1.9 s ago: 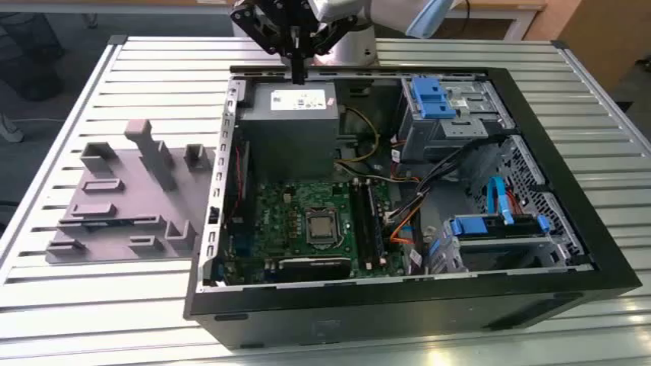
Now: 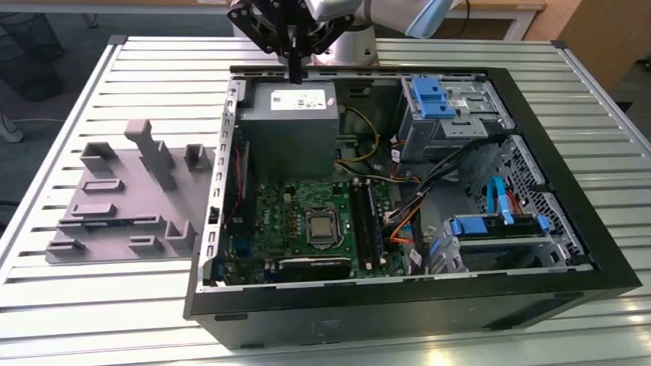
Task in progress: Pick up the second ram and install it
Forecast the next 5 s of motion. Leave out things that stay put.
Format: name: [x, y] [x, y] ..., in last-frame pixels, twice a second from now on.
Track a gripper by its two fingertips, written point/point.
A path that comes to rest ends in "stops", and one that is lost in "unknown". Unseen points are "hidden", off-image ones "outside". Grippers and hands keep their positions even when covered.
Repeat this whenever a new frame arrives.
gripper: [295, 81]/[295, 81] [292, 81]/[292, 81] [291, 81]/[290, 81] [289, 81]/[288, 81] [287, 81]/[287, 81] [286, 81]/[286, 81] stops

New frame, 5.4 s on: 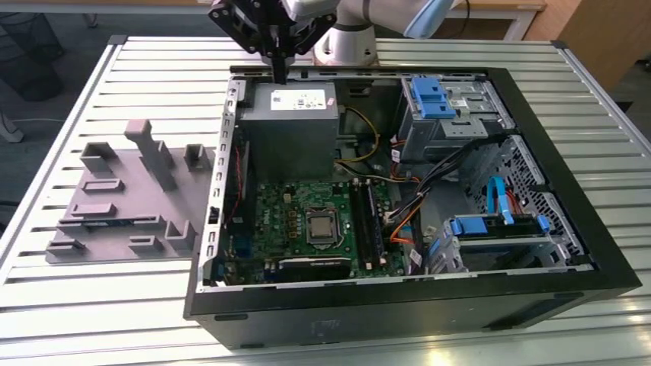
gripper: [280, 81]/[280, 81] [279, 81]/[279, 81] [278, 81]/[277, 81] [274, 81]/[273, 81] [271, 81]/[270, 81] [268, 82]/[268, 82] [266, 82]/[265, 82] [264, 82]/[263, 82] [261, 82]/[261, 82] stops

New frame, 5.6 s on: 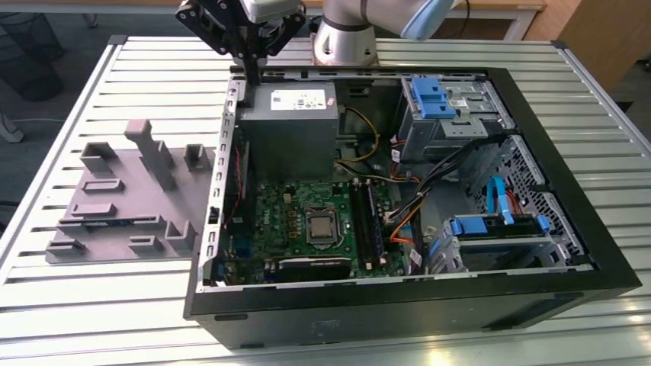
gripper: [255, 82]/[254, 82] [253, 82]/[252, 82] [251, 83]/[250, 83] [249, 83]/[248, 83] [247, 83]/[247, 83] [245, 83]/[245, 83] [244, 83]/[243, 83] [241, 83]/[241, 83] [239, 83]/[239, 83] stops

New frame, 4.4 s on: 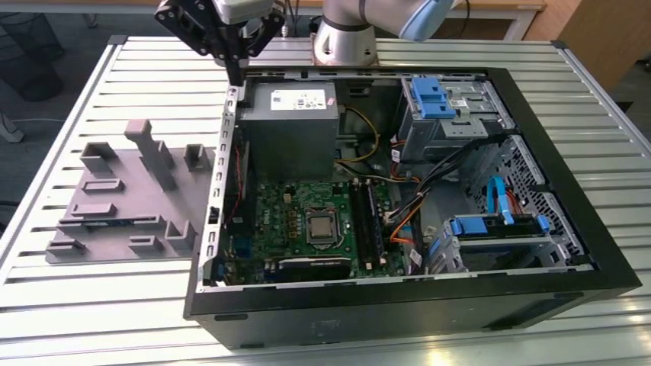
gripper: [238, 83]/[237, 83] [236, 83]/[236, 83] [234, 83]/[234, 83] [233, 84]/[232, 84] [231, 84]/[231, 84] [230, 84]/[229, 84] [228, 84]/[228, 84] [226, 84]/[225, 84] [224, 84]/[223, 84] stops

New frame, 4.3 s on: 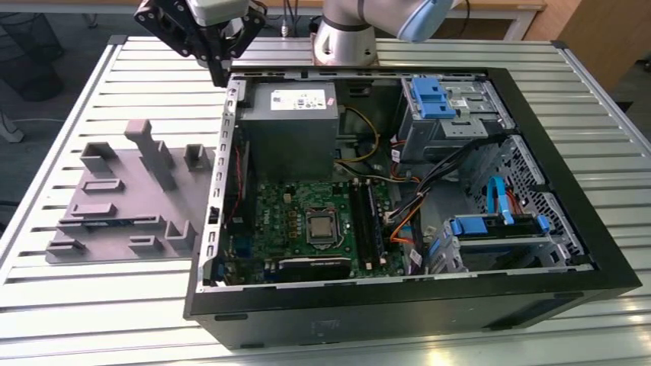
gripper: [222, 84]/[222, 84] [221, 84]/[220, 84] [219, 84]/[219, 84] [217, 85]/[216, 85] [215, 85]/[214, 85] [213, 85]/[213, 85] [212, 85]/[211, 85] [210, 85]/[209, 85] stops

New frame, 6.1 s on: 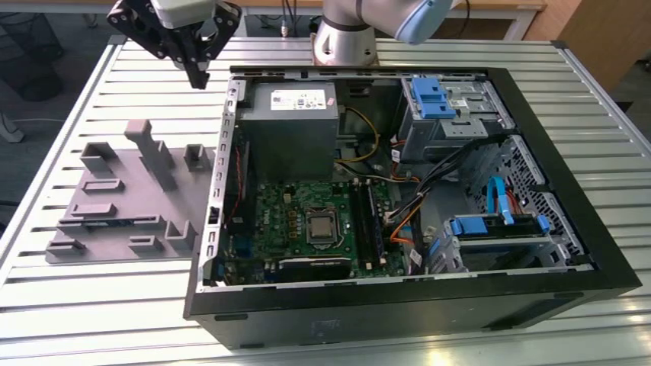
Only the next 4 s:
gripper: [200, 86]/[200, 86] [198, 86]/[198, 86] [196, 86]/[196, 86] [194, 86]/[193, 86] [191, 86]/[190, 86] [188, 87]/[187, 87] [183, 87]/[183, 87] [179, 87]/[179, 87] [175, 87]/[175, 87]

